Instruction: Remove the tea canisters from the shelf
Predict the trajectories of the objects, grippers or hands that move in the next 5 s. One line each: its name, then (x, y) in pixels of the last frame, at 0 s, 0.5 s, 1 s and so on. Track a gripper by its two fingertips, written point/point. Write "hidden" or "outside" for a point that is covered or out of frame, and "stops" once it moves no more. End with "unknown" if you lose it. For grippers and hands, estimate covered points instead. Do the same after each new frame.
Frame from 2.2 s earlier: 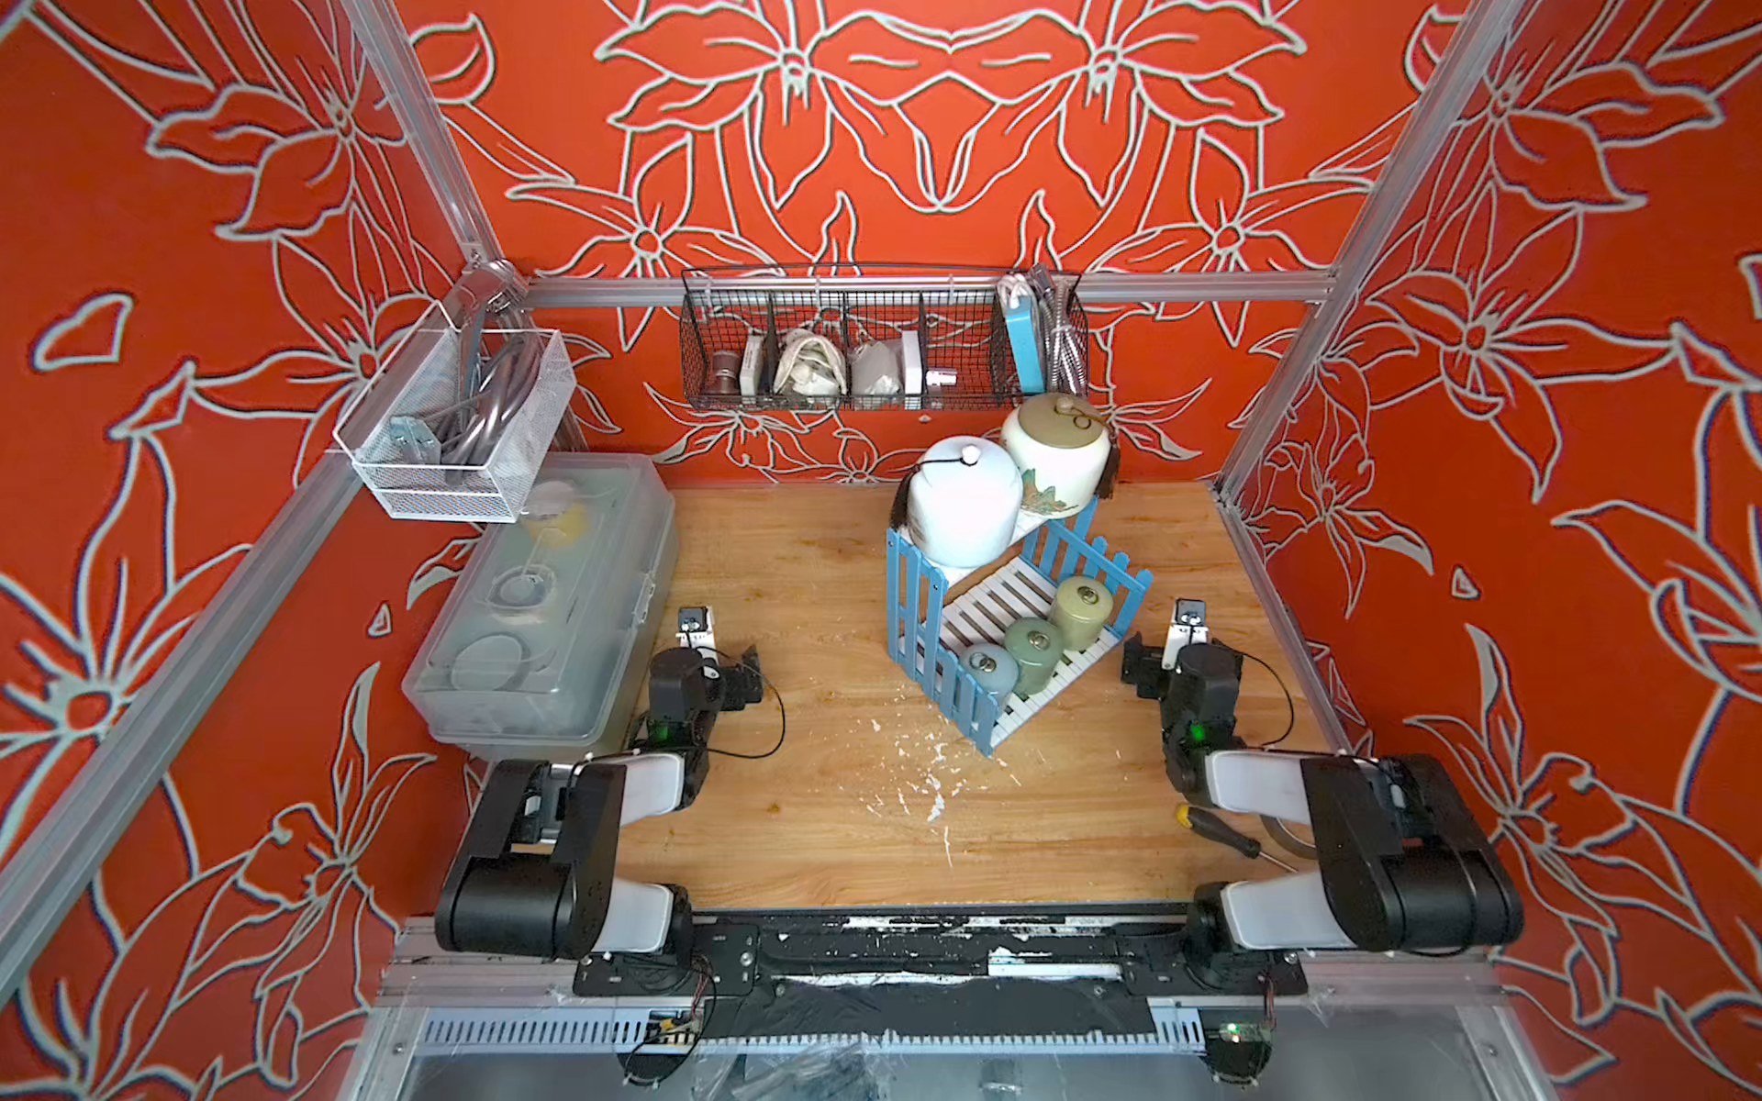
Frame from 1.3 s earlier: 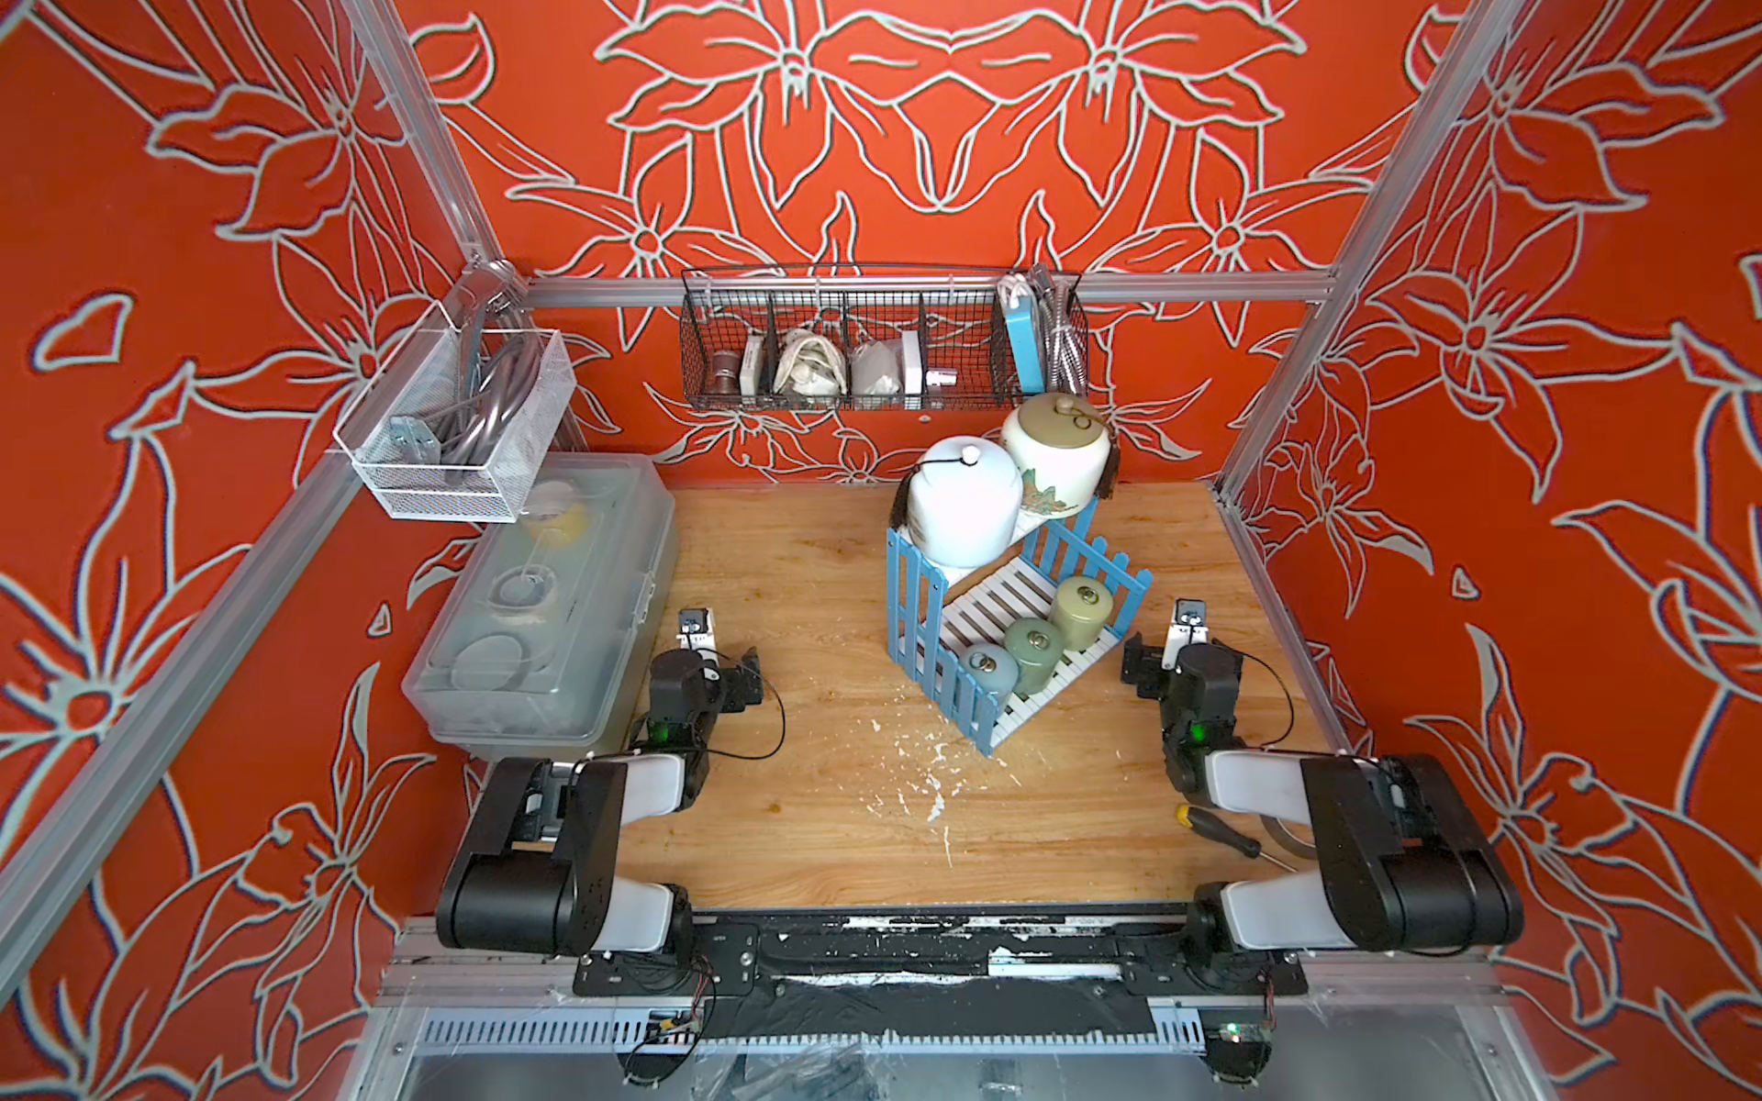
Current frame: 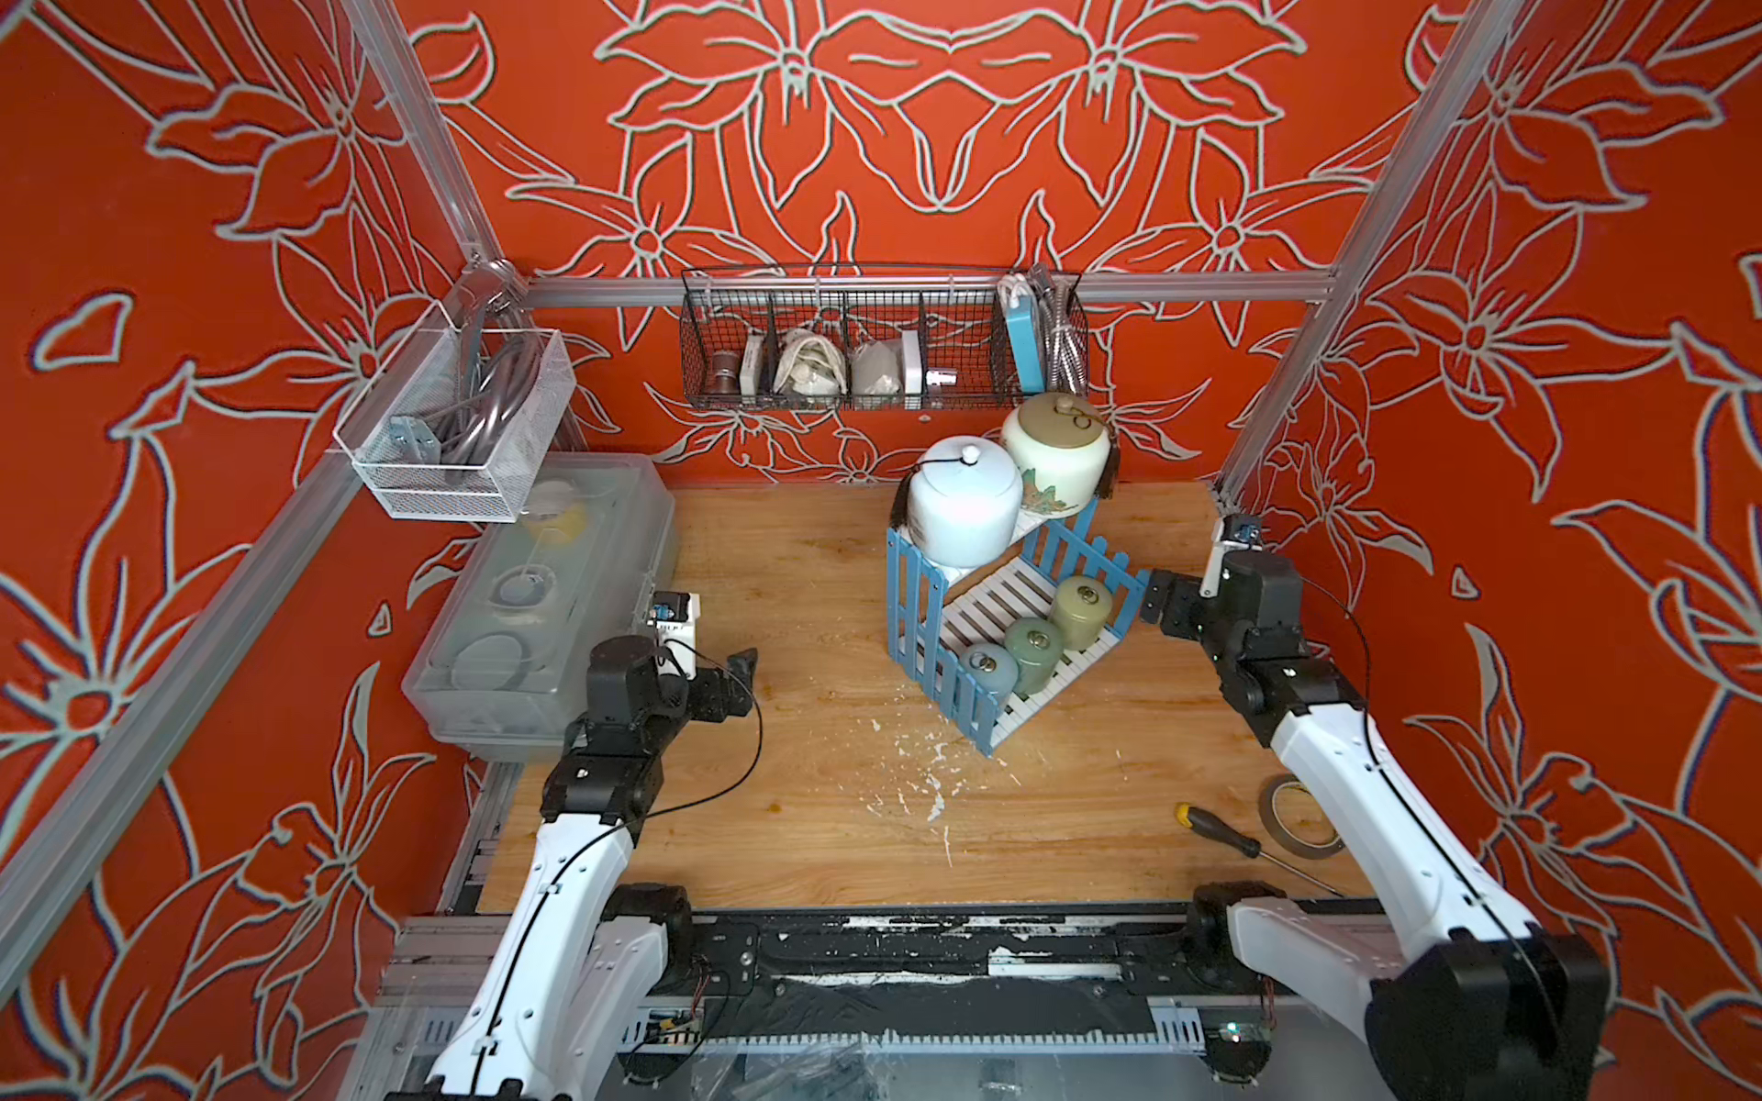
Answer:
blue and white slatted shelf: (1008, 606) (1008, 606) (1008, 606) (1008, 606) (1004, 605) (986, 601) (970, 600) (962, 602) (961, 603) (966, 606) (974, 611)
large cream canister with tan lid: (1054, 454) (1054, 454) (1054, 454) (1054, 454) (1052, 453) (1039, 456) (1027, 466) (1023, 478) (1024, 482) (1030, 486) (1037, 492)
large white canister: (964, 501) (964, 501) (964, 501) (964, 501) (960, 499) (939, 493) (915, 488) stops
small blue canister: (988, 677) (988, 677) (988, 677) (988, 677) (984, 676) (958, 673) (927, 673) (906, 678) stops
small green canister: (1032, 652) (1032, 652) (1032, 652) (1032, 652) (1029, 652) (1008, 653) (980, 661) (963, 670) stops
small olive yellow canister: (1079, 611) (1079, 611) (1079, 611) (1079, 611) (1077, 611) (1064, 617) (1047, 634) (1038, 651) (1038, 655) (1040, 661) (1043, 668)
robot's left gripper: (683, 647)/(754, 653) (687, 645)/(758, 655) (689, 644)/(759, 656) (689, 644)/(759, 656) (689, 645)/(759, 656) (689, 645)/(759, 657) (688, 646)/(758, 657) (707, 648)/(773, 666) (766, 665)/(817, 711) (817, 688)/(855, 749) (831, 682)/(865, 733)
robot's right gripper: (1154, 576)/(1232, 591) (1116, 564)/(1187, 569) (1112, 557)/(1166, 559) (1096, 561)/(1135, 563) (1106, 562)/(1129, 563) (1096, 570)/(1114, 570) (1082, 595)/(1096, 595) (1080, 624)/(1092, 624) (1076, 636)/(1103, 634) (1085, 644)/(1094, 643) (1095, 659)/(1105, 660)

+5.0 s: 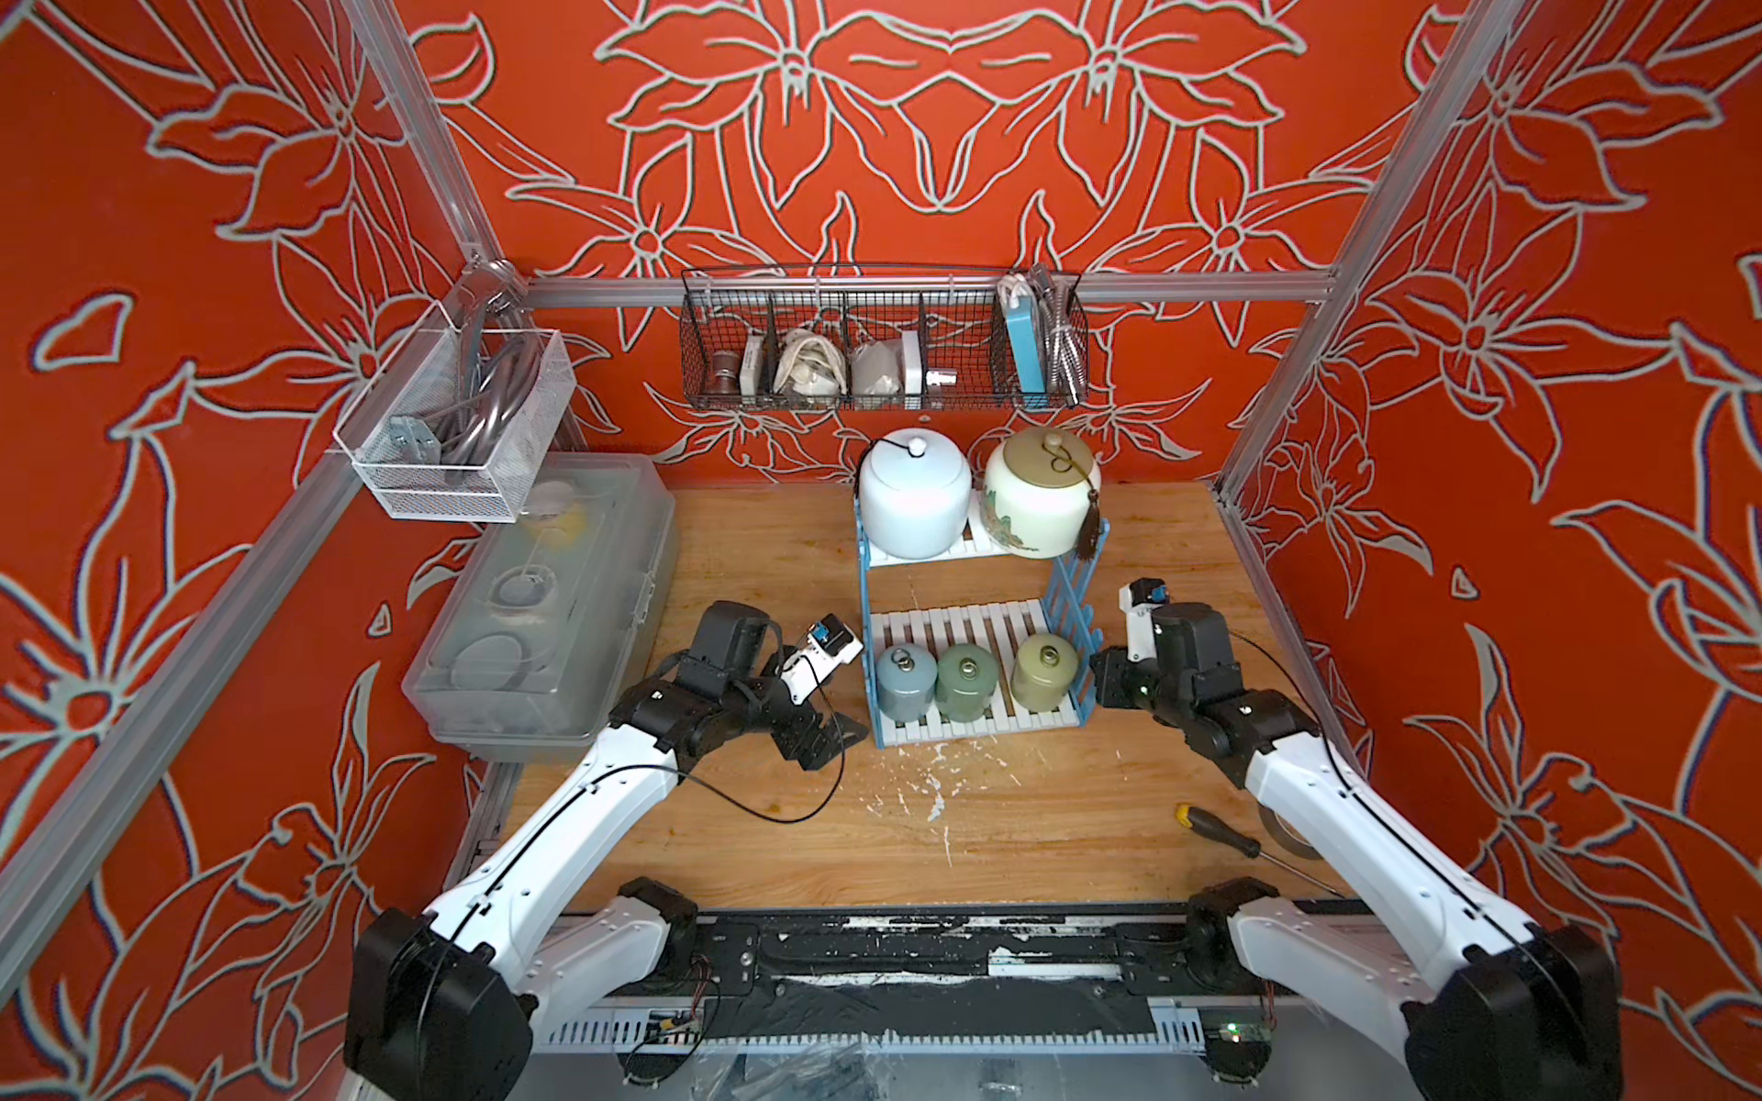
blue and white slatted shelf: (975, 611) (971, 604) (967, 596) (957, 580) (948, 564) stops
large cream canister with tan lid: (1038, 493) (1035, 488) (1033, 483) (1021, 467) (1011, 451) (1006, 440) stops
large white canister: (914, 493) (910, 486) (907, 480) (898, 462) (890, 445) stops
small blue canister: (906, 680) (901, 674) (896, 667) (887, 648) (879, 629) (876, 616) stops
small green canister: (966, 680) (961, 674) (956, 667) (945, 650) (937, 632) (934, 619) stops
small olive yellow canister: (1043, 669) (1040, 665) (1036, 661) (1023, 643) (1013, 627) (1009, 616) stops
robot's left gripper: (831, 682)/(866, 733) (845, 676)/(868, 708) (846, 669)/(855, 678) (841, 646)/(851, 655) (823, 618)/(834, 626) (816, 594)/(832, 605) (797, 581)/(842, 610) (759, 602)/(823, 643) (736, 656)/(801, 685) stops
robot's right gripper: (1095, 660)/(1105, 661) (1093, 664)/(1103, 665) (1082, 655)/(1092, 657) (1066, 633)/(1077, 634) (1055, 618)/(1064, 620) (1047, 605)/(1056, 606) (1042, 582)/(1070, 588) (1056, 564)/(1119, 565) (1069, 514)/(1145, 502) (1039, 438)/(1114, 422) (999, 381)/(1059, 368)

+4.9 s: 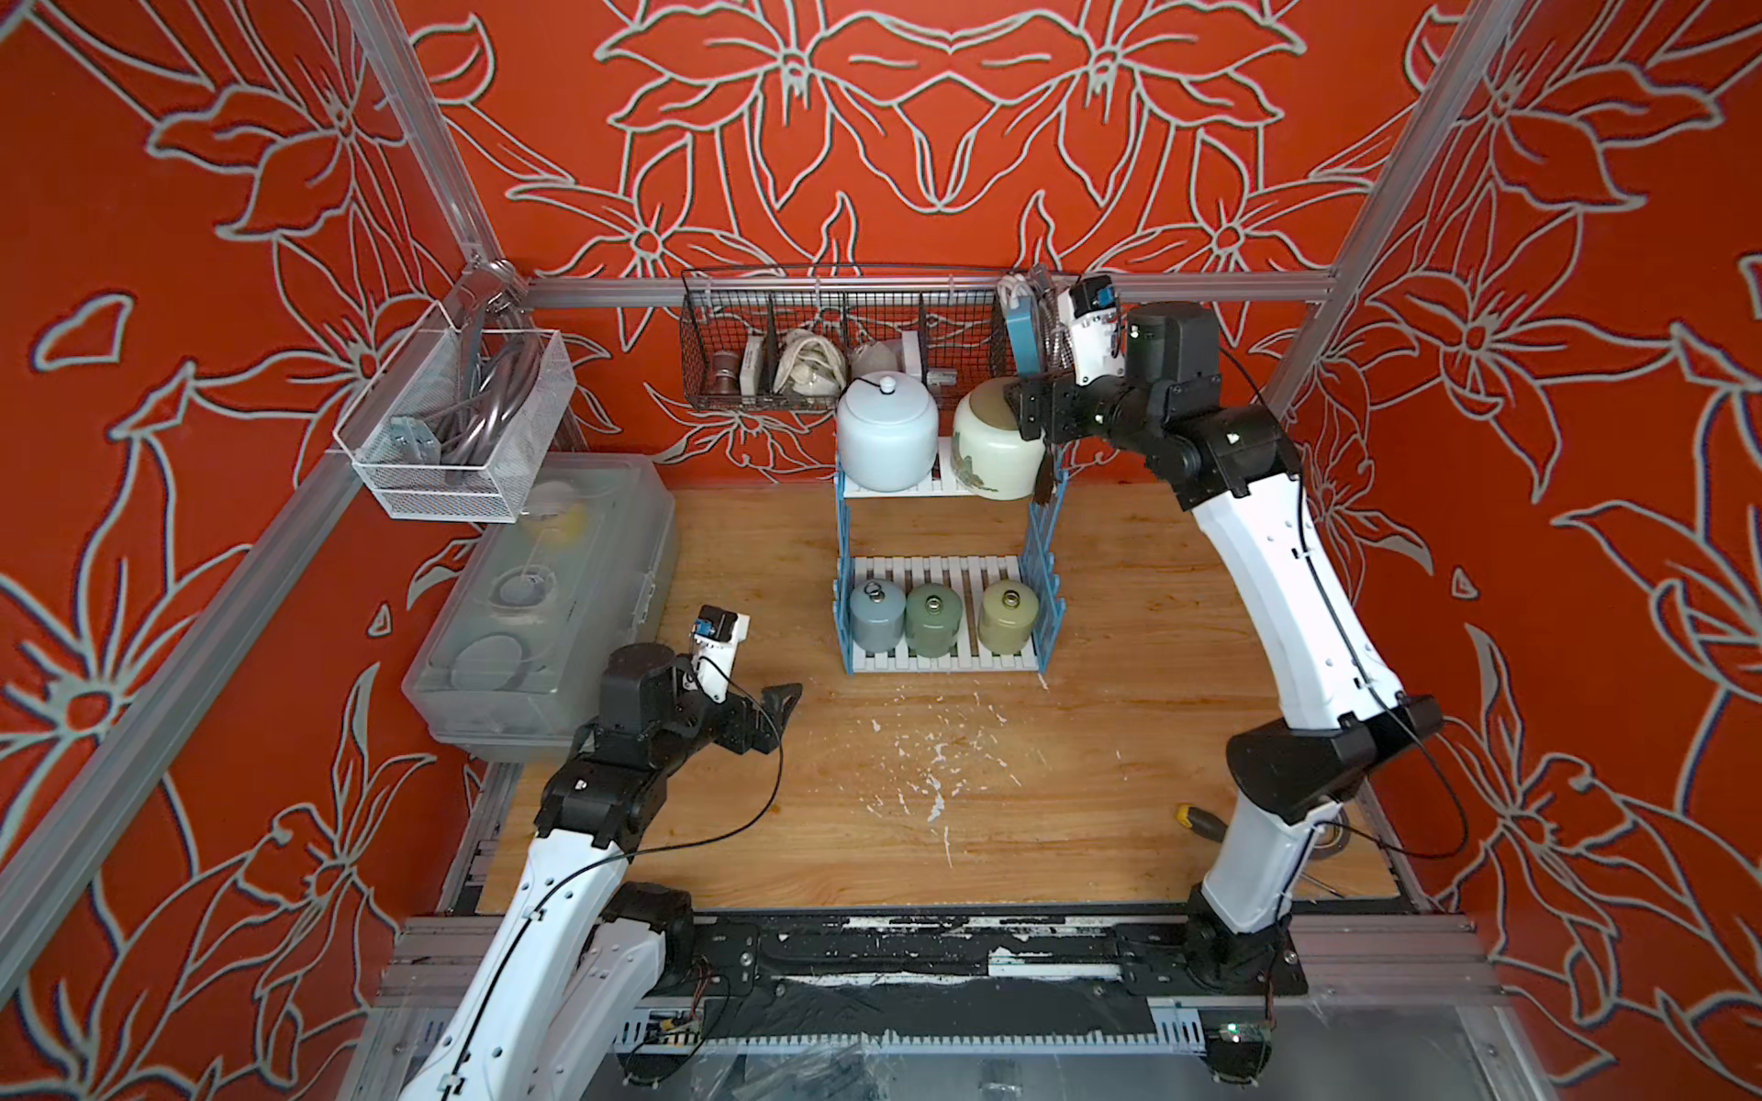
large cream canister with tan lid: (1005, 438) (1005, 438) (1005, 438) (1005, 438) (1006, 443) (1030, 465) (1087, 528) (1133, 626) (1151, 704) (1150, 733) (1145, 738)
robot's right gripper: (1007, 390)/(1072, 376) (990, 378)/(1027, 370) (990, 382)/(1012, 377) (994, 380)/(1007, 377) (996, 383)/(1010, 379) (1024, 388)/(1039, 384) (1086, 460)/(1102, 456) (1138, 567)/(1155, 563) (1153, 651)/(1170, 650) (1154, 683)/(1170, 684) (1153, 685)/(1169, 687)

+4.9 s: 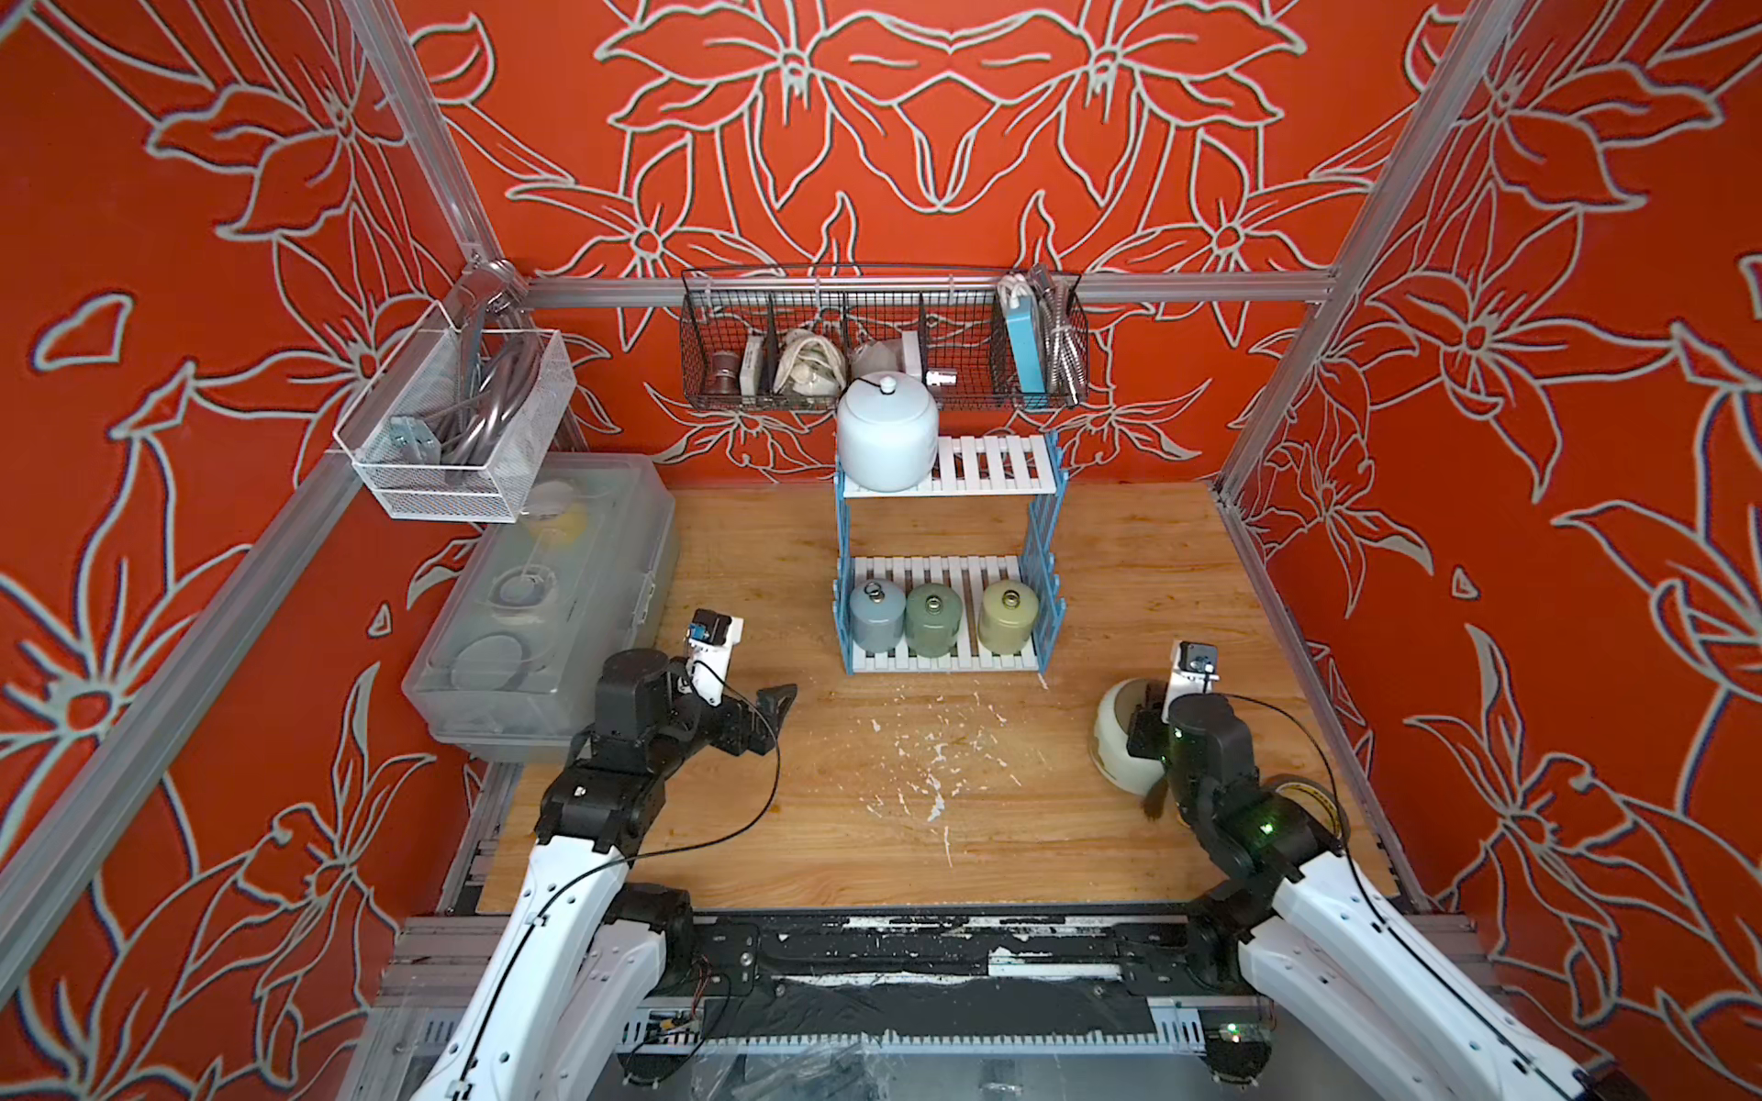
robot's left gripper: (729, 664)/(793, 689) (729, 664)/(793, 689) (730, 665)/(794, 689) (728, 664)/(792, 688) (726, 664)/(791, 687) (725, 665)/(789, 687) (722, 623)/(788, 646) (738, 516)/(806, 545) (792, 438)/(857, 476) (818, 370)/(884, 406) (850, 352)/(907, 382)
robot's right gripper: (1152, 685)/(1168, 687) (1155, 694)/(1171, 697) (1148, 687)/(1190, 697) (1158, 661)/(1219, 675) (1154, 656)/(1240, 664) (1150, 671)/(1239, 658) (1145, 695)/(1231, 679) stops

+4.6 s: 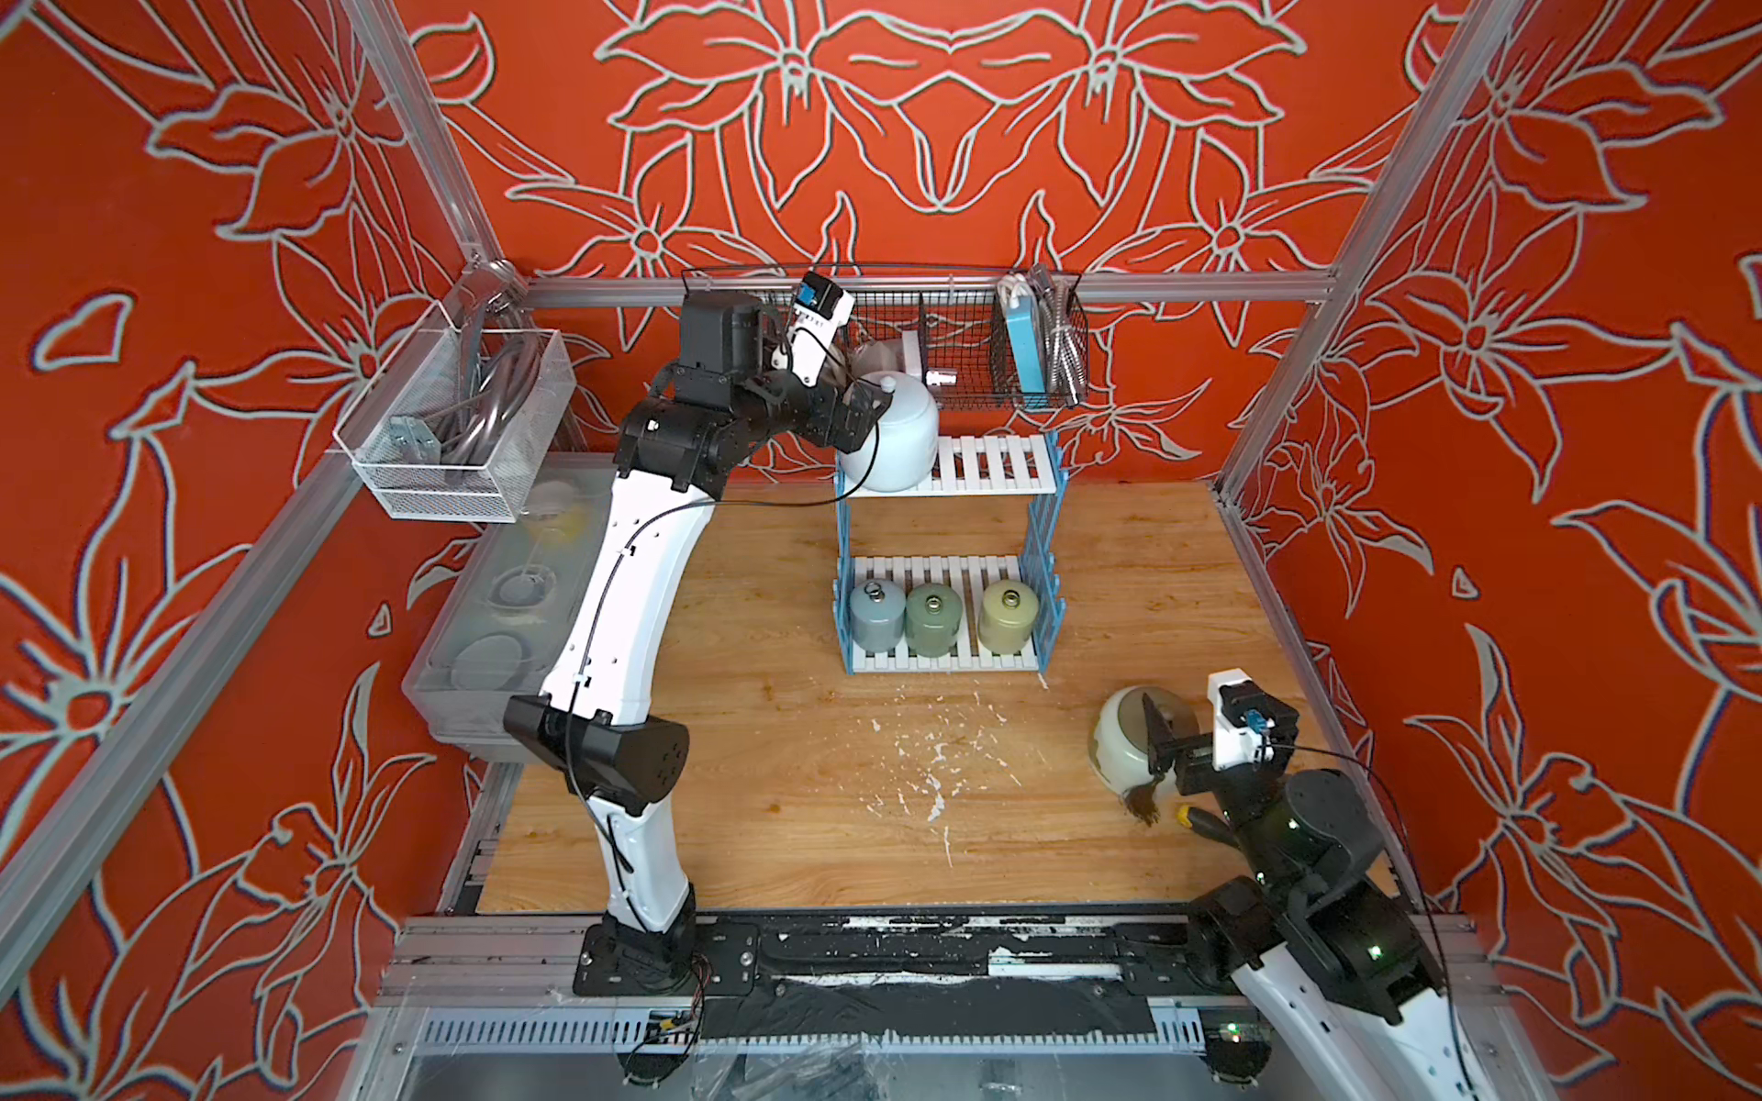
large white canister: (886, 432) (886, 432) (886, 432) (886, 432) (886, 432) (881, 438) (880, 459) (902, 520) (930, 619) (964, 679) (995, 723)
robot's left gripper: (824, 364)/(888, 399) (855, 352)/(910, 381) (868, 360)/(914, 384) (890, 372)/(902, 378) (890, 371)/(900, 377) (888, 371)/(898, 377) (882, 386)/(893, 392) (908, 459)/(917, 469) (947, 566)/(953, 577) (985, 639)/(989, 651) (1016, 683)/(1020, 694)

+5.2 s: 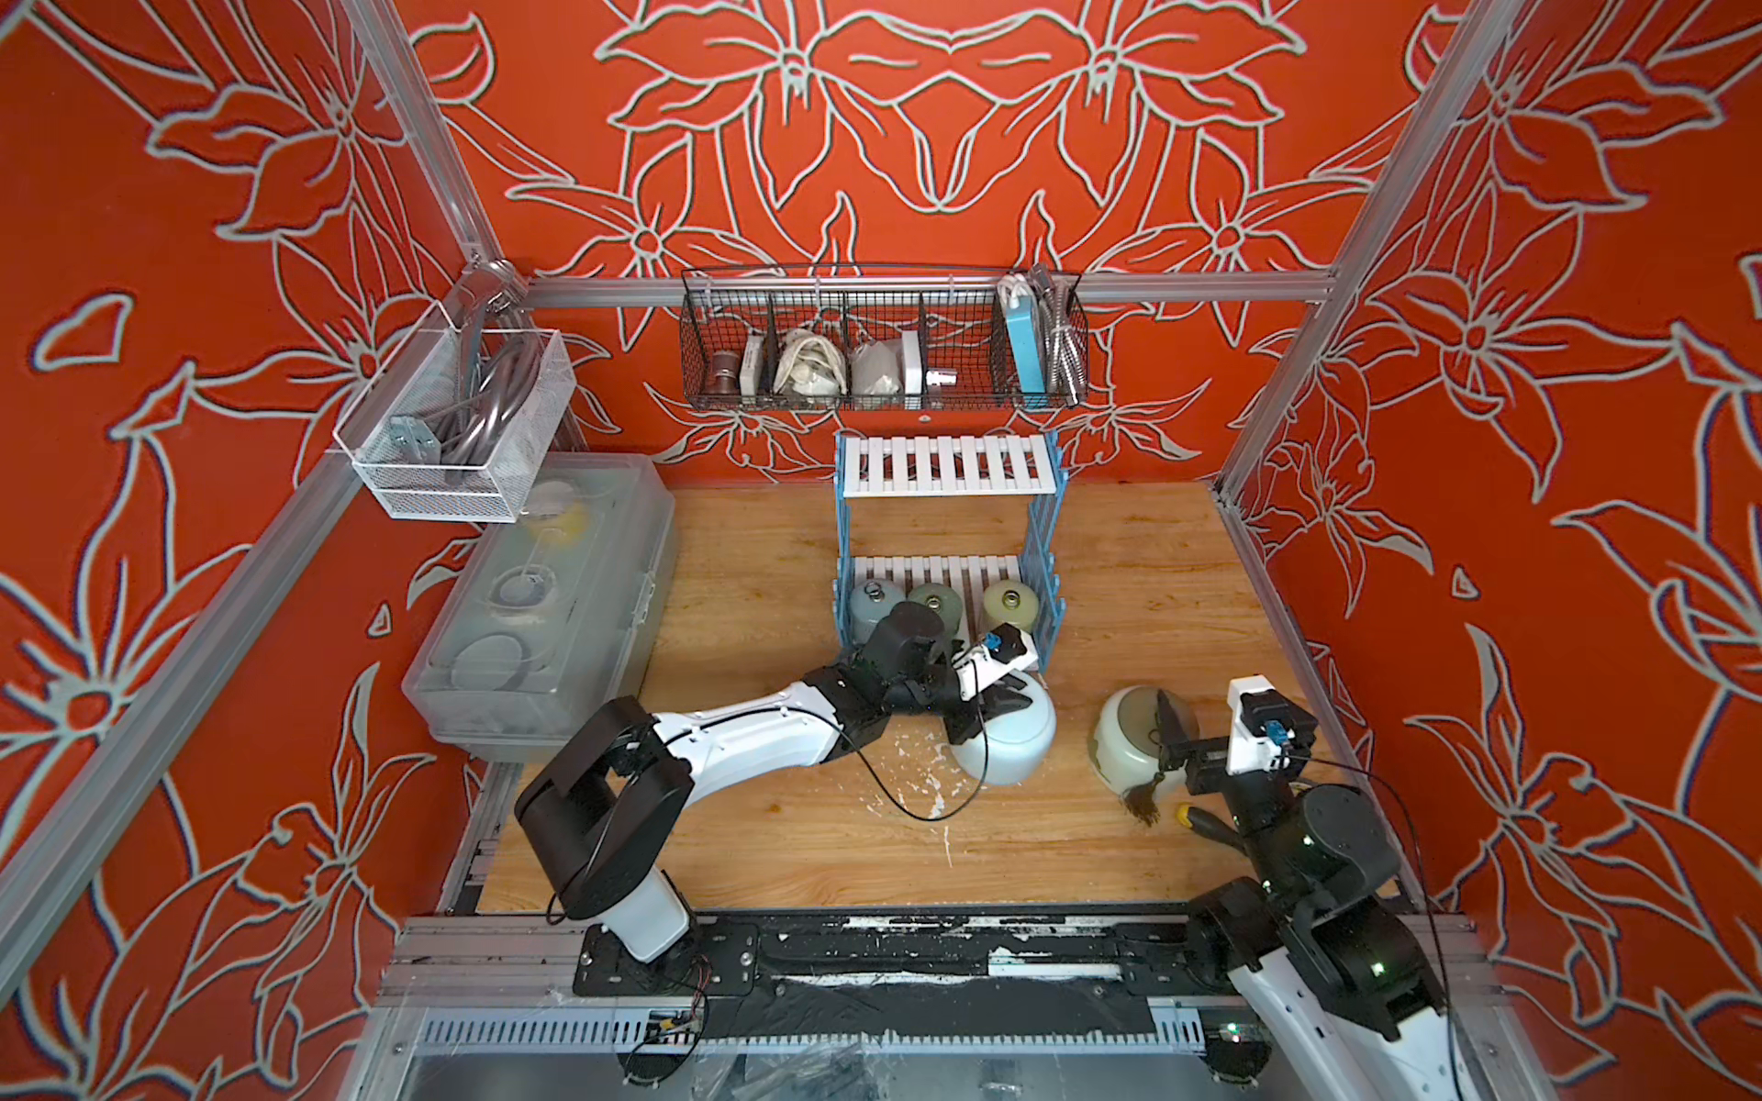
large white canister: (1002, 727) (1024, 738) (1035, 746) stops
robot's left gripper: (1026, 689)/(1030, 700) (1048, 708)/(1052, 720) (1061, 706)/(1065, 717) (1061, 710)/(1066, 721) (1061, 717)/(1066, 728) (1061, 718)/(1066, 729) (1063, 693)/(1084, 739) (1025, 689)/(1053, 760) (923, 638)/(959, 713) (802, 600)/(858, 657) (713, 628)/(786, 658)
robot's right gripper: (1160, 691)/(1250, 678) (1162, 691)/(1253, 678) (1164, 690)/(1255, 678) (1166, 690)/(1256, 678) (1166, 690)/(1257, 678) (1166, 690)/(1258, 678) (1166, 690)/(1257, 678) (1165, 689)/(1255, 678) (1162, 689)/(1251, 678) (1163, 684)/(1253, 672) (1158, 645)/(1246, 639)

